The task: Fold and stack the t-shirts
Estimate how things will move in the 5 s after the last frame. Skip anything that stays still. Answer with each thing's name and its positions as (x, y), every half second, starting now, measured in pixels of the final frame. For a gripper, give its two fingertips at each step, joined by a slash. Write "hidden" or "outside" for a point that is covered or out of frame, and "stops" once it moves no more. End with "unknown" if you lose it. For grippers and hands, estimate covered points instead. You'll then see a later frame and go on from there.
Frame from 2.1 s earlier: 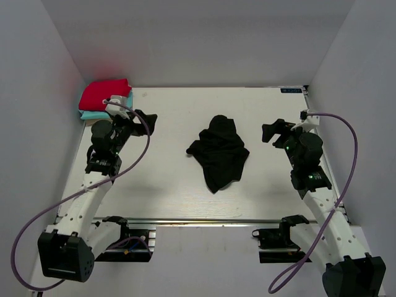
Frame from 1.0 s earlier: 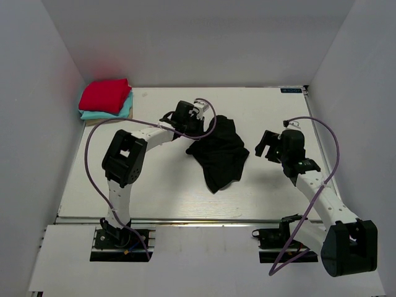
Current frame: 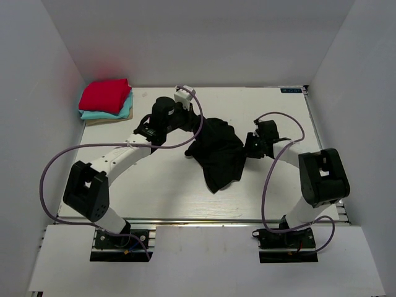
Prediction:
black t-shirt: (218, 150) (223, 137) (226, 102) (226, 111) (214, 122) (220, 128) (214, 98) (211, 125) (207, 137) stops
robot's left gripper: (200, 118)/(200, 118) (174, 91)/(174, 91) (116, 74)/(116, 74) (83, 68)/(83, 68) (74, 74)/(74, 74) (146, 66)/(146, 66) (122, 66)/(122, 66) (140, 135)/(140, 135) (131, 146)/(151, 141) (136, 157)/(149, 153) (151, 151)/(151, 151)
robot's right gripper: (241, 154)/(246, 155) (260, 116)/(260, 116) (305, 82)/(305, 82) (322, 76)/(322, 76) (312, 88)/(312, 88) (262, 69)/(262, 69) (272, 66)/(272, 66) (246, 130)/(255, 129) (248, 149)/(266, 150) (246, 168)/(264, 171) (247, 170)/(247, 170)

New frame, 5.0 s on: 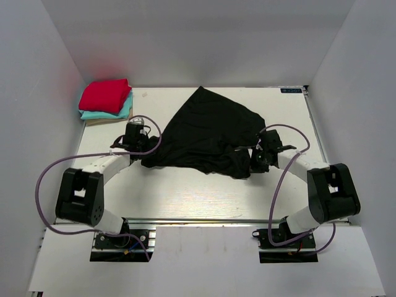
black t-shirt: (207, 137) (207, 136) (204, 150) (199, 174) (199, 174) (202, 175) (225, 175) stops
robot's left gripper: (151, 152)/(151, 152) (143, 129)/(143, 129) (130, 140)/(130, 140) (114, 158)/(131, 144) (158, 162)/(174, 156) (159, 157)/(175, 153) (157, 153)/(174, 149) (157, 131)/(175, 131) (163, 136)/(179, 140) (170, 136)/(170, 136) (172, 134)/(172, 134)
robot's right gripper: (247, 171)/(247, 171) (259, 136)/(259, 136) (250, 198)/(250, 198) (239, 176)/(255, 180) (216, 145)/(232, 146) (215, 138)/(230, 140) (254, 158)/(269, 169) (257, 129)/(274, 136) (253, 124)/(271, 128) (254, 120)/(271, 124) (252, 121)/(265, 124)

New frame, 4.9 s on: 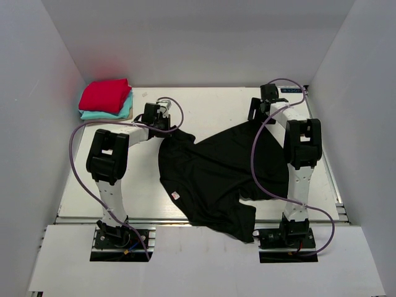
black t-shirt: (226, 176) (226, 176) (226, 176) (225, 175) (215, 132) (207, 107) (215, 132) (207, 166) (202, 176) (201, 171) (200, 171)
robot's left gripper: (172, 134)/(172, 134) (171, 132)/(171, 132) (172, 132)/(172, 132) (171, 126)/(171, 126) (156, 90)/(156, 90) (103, 81)/(103, 81) (57, 85)/(57, 85) (109, 71)/(109, 71) (151, 107)/(167, 109) (152, 104)/(169, 104) (160, 138)/(176, 137)
robot's right gripper: (252, 120)/(266, 123) (254, 122)/(262, 123) (253, 118)/(258, 119) (258, 121)/(258, 121) (294, 72)/(294, 72) (334, 62)/(334, 62) (380, 88)/(380, 88) (311, 90)/(311, 90) (253, 110)/(267, 113) (253, 108)/(270, 112) (248, 143)/(265, 147)

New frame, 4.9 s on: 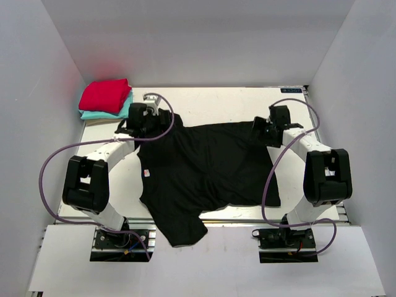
black t-shirt: (200, 171) (200, 171) (201, 150) (199, 138) (199, 137) (199, 137) (198, 139) (198, 146) (196, 157) (194, 161) (194, 161)
robot's left gripper: (160, 128)/(176, 129) (161, 140)/(176, 139) (162, 115)/(178, 114) (166, 108)/(180, 109) (170, 138)/(184, 140) (175, 171)/(190, 173) (172, 174)/(188, 176) (161, 186)/(179, 183) (150, 200)/(170, 196) (160, 152)/(180, 151) (160, 114)/(178, 112)
robot's right gripper: (250, 140)/(267, 144) (242, 140)/(258, 143) (245, 120)/(260, 124) (251, 104)/(267, 107) (261, 152)/(279, 158) (263, 168)/(276, 173) (268, 168)/(268, 168) (278, 161)/(278, 161) (278, 176)/(291, 182) (258, 142)/(274, 146) (253, 127)/(265, 129)

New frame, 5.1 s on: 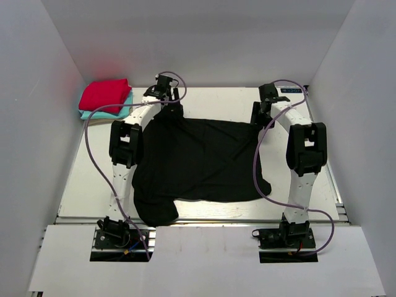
black t-shirt: (194, 161) (194, 161) (194, 161) (194, 159) (194, 159) (194, 159) (194, 158) (194, 141) stops
robot's left gripper: (159, 112)/(176, 109) (164, 105)/(180, 103) (172, 104)/(172, 104) (157, 96)/(157, 96) (146, 97)/(160, 93) (152, 102)/(169, 100) (158, 130)/(174, 128) (158, 106)/(173, 102) (163, 104)/(177, 102) (144, 148)/(162, 143) (143, 199)/(160, 190)
robot's right gripper: (254, 126)/(265, 128) (255, 128)/(262, 129) (255, 126)/(255, 126) (257, 104)/(257, 104) (259, 113)/(275, 119) (247, 129)/(264, 133) (238, 140)/(255, 144) (255, 123)/(269, 132) (258, 121)/(273, 128) (259, 150)/(275, 158) (258, 159)/(275, 168)

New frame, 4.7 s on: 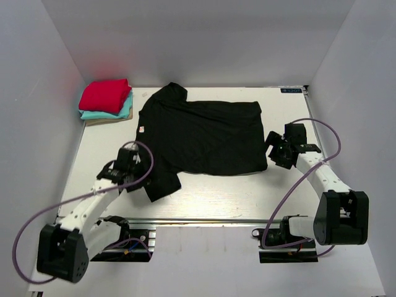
black t-shirt: (194, 139) (194, 139) (194, 140) (192, 143) (194, 141) (195, 134) (194, 129) (194, 127) (194, 127) (194, 127) (195, 134)
robot's left gripper: (142, 186)/(160, 179) (146, 198)/(160, 191) (159, 192)/(159, 192) (159, 203)/(159, 203) (167, 172)/(167, 172) (172, 132)/(172, 132) (163, 113)/(163, 113) (157, 110)/(157, 110) (152, 110)/(167, 104) (154, 125)/(169, 120) (154, 148)/(169, 143)
robot's right gripper: (259, 154)/(276, 163) (257, 160)/(273, 169) (256, 166)/(267, 172) (260, 175)/(260, 175) (260, 169)/(260, 169) (260, 148)/(260, 148) (261, 142)/(261, 142) (261, 137)/(261, 137) (254, 123)/(268, 129) (247, 132)/(262, 138) (244, 146)/(258, 152)

